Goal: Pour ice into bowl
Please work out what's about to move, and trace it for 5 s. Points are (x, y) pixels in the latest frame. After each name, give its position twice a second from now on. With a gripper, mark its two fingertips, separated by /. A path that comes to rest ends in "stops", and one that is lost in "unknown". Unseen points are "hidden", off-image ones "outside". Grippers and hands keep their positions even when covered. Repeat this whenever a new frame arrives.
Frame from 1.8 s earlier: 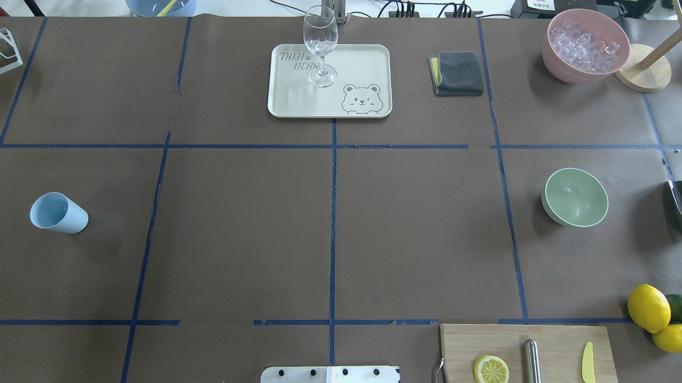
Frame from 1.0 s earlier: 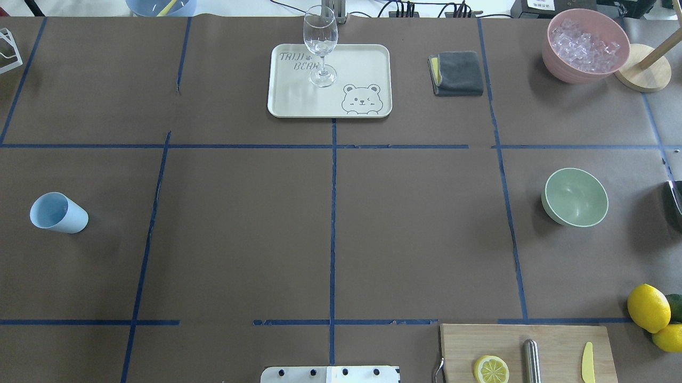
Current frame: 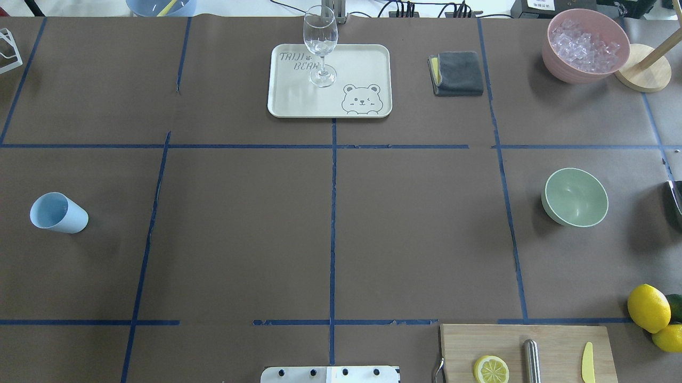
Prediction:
green bowl: (574, 198) (574, 198) (574, 198) (567, 197) (539, 194) (436, 184) (321, 194) (271, 206) stops
robot's right gripper: outside (607, 171)/(643, 164) (584, 199)/(618, 192) (592, 200)/(600, 198) (564, 188)/(566, 188) (455, 185)/(457, 186) (349, 198)/(351, 198) (301, 211)/(303, 211) (294, 204)/(313, 207) (357, 133)/(398, 137) (511, 92)/(553, 85)

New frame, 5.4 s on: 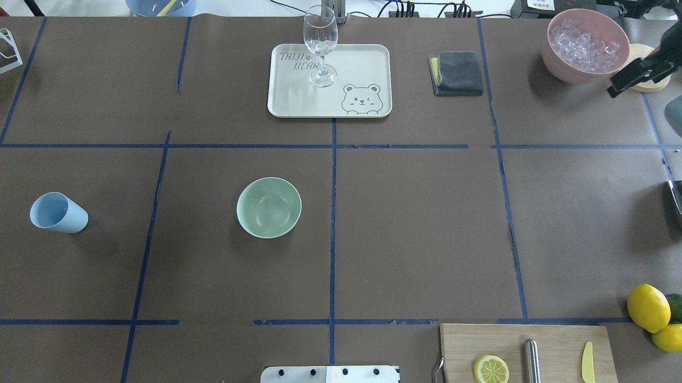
robot's left gripper: outside outside outside/(8, 155) outside/(19, 177) outside/(22, 195) outside/(33, 211) (13, 221)/(57, 228) (28, 228)/(71, 234) (31, 230)/(73, 236) (30, 227)/(72, 232) (30, 222)/(72, 227)
robot's right gripper: (611, 93)/(650, 80) (677, 108)/outside outside outside outside outside outside outside outside stops

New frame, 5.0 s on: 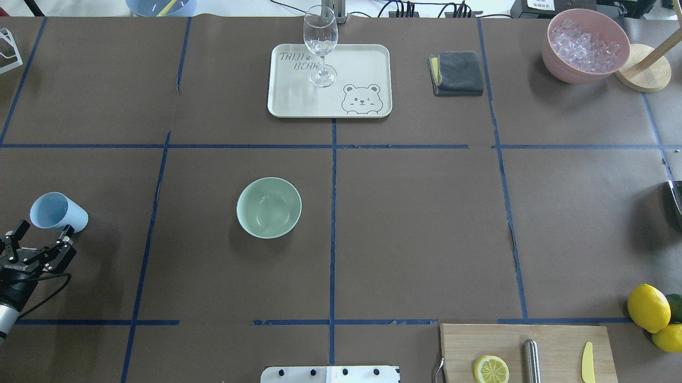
light blue cup: (59, 213) (58, 212) (55, 210) (55, 210) (56, 210) (58, 209) (67, 203) (92, 191) (133, 180) (170, 178) (206, 177)
clear ice cubes: hidden hidden hidden hidden hidden hidden hidden hidden hidden (173, 180) (205, 178)
robot's left gripper: (29, 222)/(70, 227) (35, 217)/(77, 221) (37, 210)/(78, 213) (43, 207)/(84, 210) (42, 205)/(83, 207) (53, 205)/(90, 207) (66, 200)/(94, 202) (88, 181)/(118, 186) (136, 170)/(166, 178) (164, 166)/(194, 178) (193, 161)/(220, 177)

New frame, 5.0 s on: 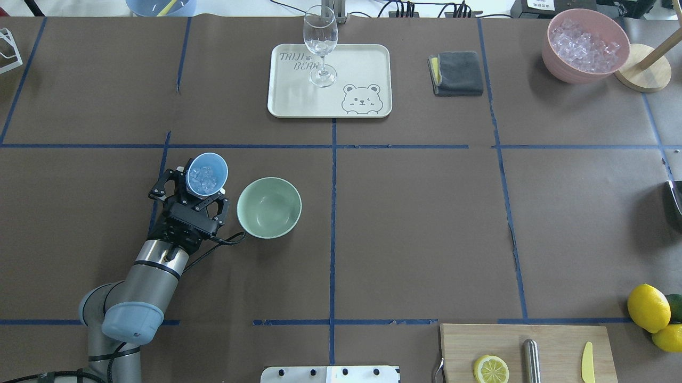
light blue cup: (206, 177) (211, 177) (218, 179) (222, 179) (224, 179) (224, 178) (224, 178) (220, 176) (218, 178) (218, 182) (214, 186)
clear ice cubes: (205, 178) (208, 179) (211, 182) hidden hidden (272, 210) stops
robot's left gripper: (192, 162)/(220, 177) (195, 158)/(218, 176) (206, 156)/(221, 175) (214, 155)/(220, 172) (220, 156)/(219, 172) (221, 155)/(218, 170) (222, 155)/(218, 170) (219, 153)/(217, 168) (202, 150)/(216, 166) (206, 163)/(237, 179) (210, 170)/(243, 181)

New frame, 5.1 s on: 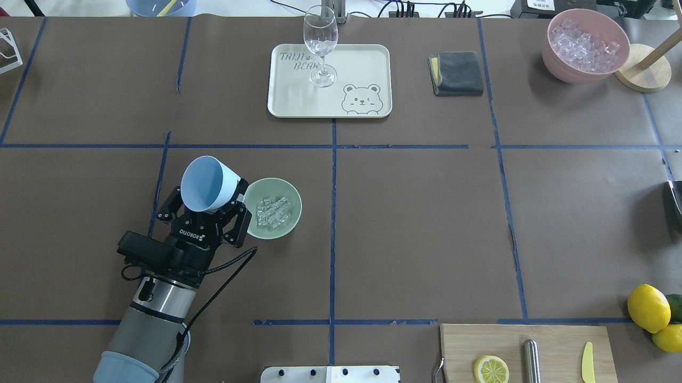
light blue cup: (213, 186) (188, 190) (144, 201) (107, 216) (103, 230) (84, 216) (64, 192) (62, 185) (65, 186) stops
robot's left gripper: (209, 170)/(242, 180) (186, 174)/(219, 184) (142, 185)/(173, 196) (112, 201)/(140, 220) (110, 216)/(133, 235) (100, 211)/(121, 224) (68, 185)/(95, 190) (63, 183)/(91, 183) (68, 185)/(96, 184) (62, 187)/(90, 186) (62, 188)/(91, 188)

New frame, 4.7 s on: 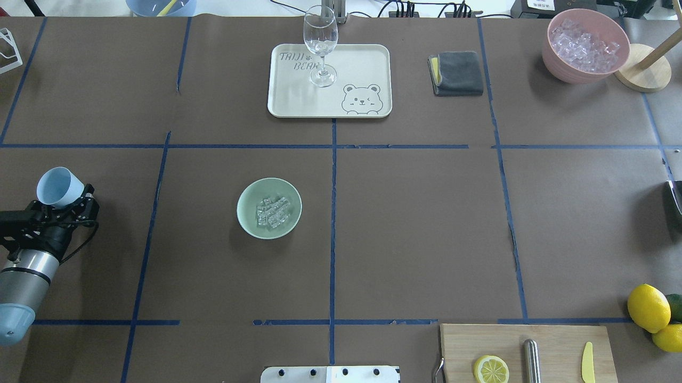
robot's left gripper: (62, 188)/(90, 187) (57, 190)/(96, 189) (49, 178)/(89, 176) (23, 155)/(66, 152) (14, 128)/(62, 134) outside/(28, 121) outside outside outside outside outside
robot's right gripper: outside outside outside outside outside outside outside (639, 100)/(676, 96) (503, 123)/(541, 119) (369, 167)/(415, 165) (302, 187)/(346, 188)

